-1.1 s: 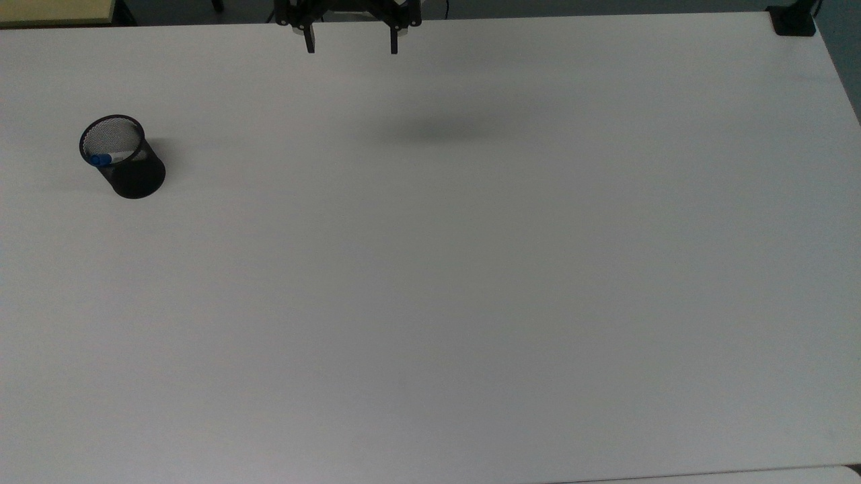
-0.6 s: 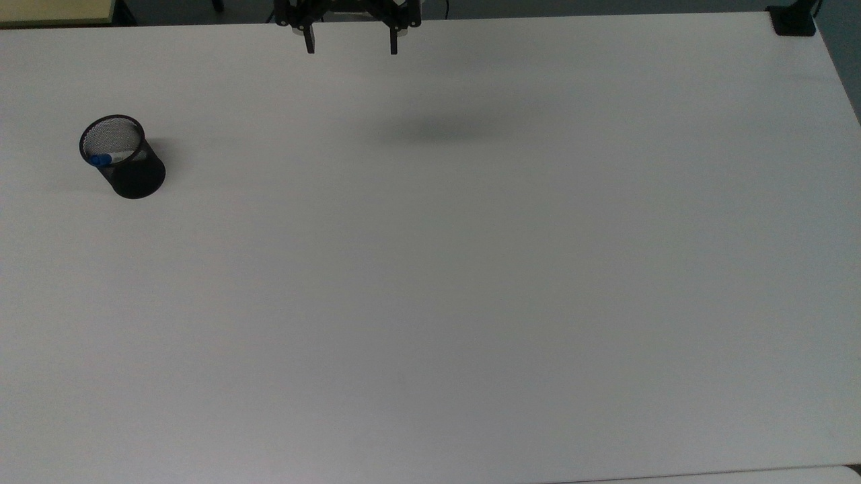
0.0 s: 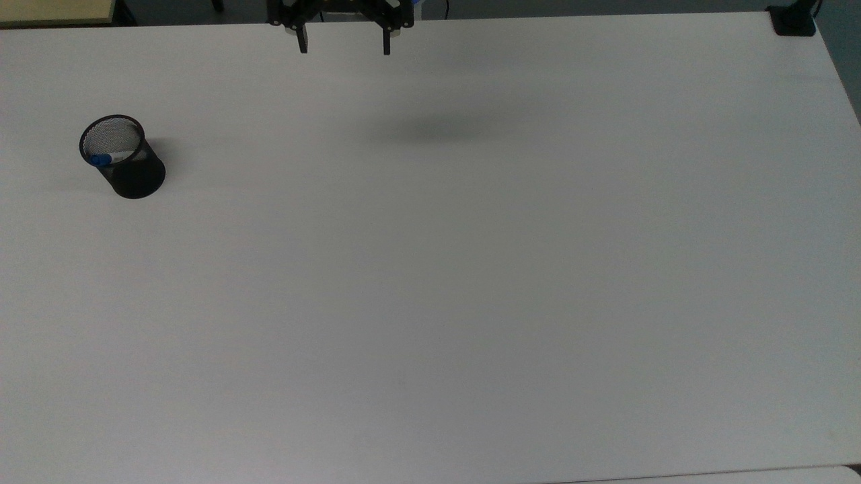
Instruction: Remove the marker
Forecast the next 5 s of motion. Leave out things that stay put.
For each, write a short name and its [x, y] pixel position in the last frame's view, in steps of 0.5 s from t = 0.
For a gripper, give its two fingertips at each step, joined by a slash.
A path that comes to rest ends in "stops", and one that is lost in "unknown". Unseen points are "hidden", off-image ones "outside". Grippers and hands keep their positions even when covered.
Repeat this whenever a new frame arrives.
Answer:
blue-capped marker: [121, 157] [121, 157] [121, 157] [121, 157] [121, 157] hidden [100, 138] [128, 135] [183, 128] [223, 141] [233, 155]
gripper: [308, 46]/[383, 48] [237, 45]/[312, 44] [143, 65]/[217, 67] [88, 111]/[149, 115] [85, 153]/[132, 157] [96, 162]/[124, 164] [96, 161]/[108, 162] [70, 111]/[84, 113] [178, 135]/[191, 134] [220, 153]/[232, 152] [221, 165]/[262, 163]

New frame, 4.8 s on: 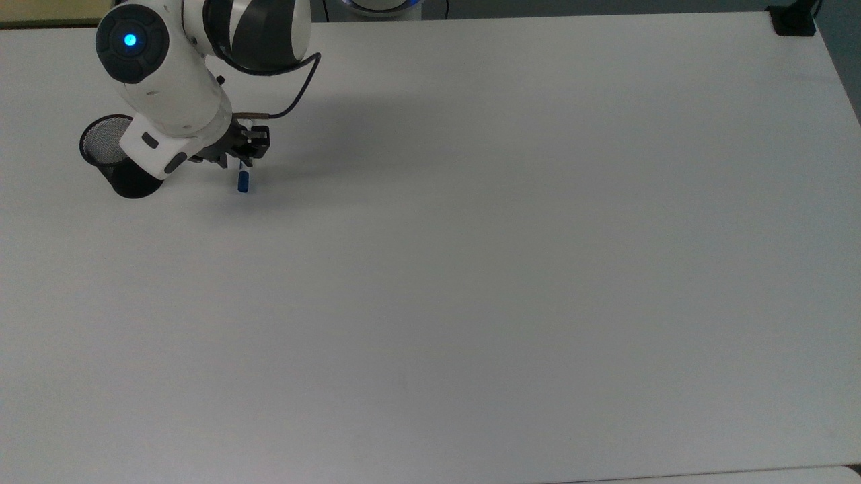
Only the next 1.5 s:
blue-capped marker: [243, 153] [219, 157] [200, 159] [205, 159]
gripper: [226, 161]/[247, 160] [249, 169]/[314, 166] [343, 107]/[412, 107] [330, 48]/[404, 54]

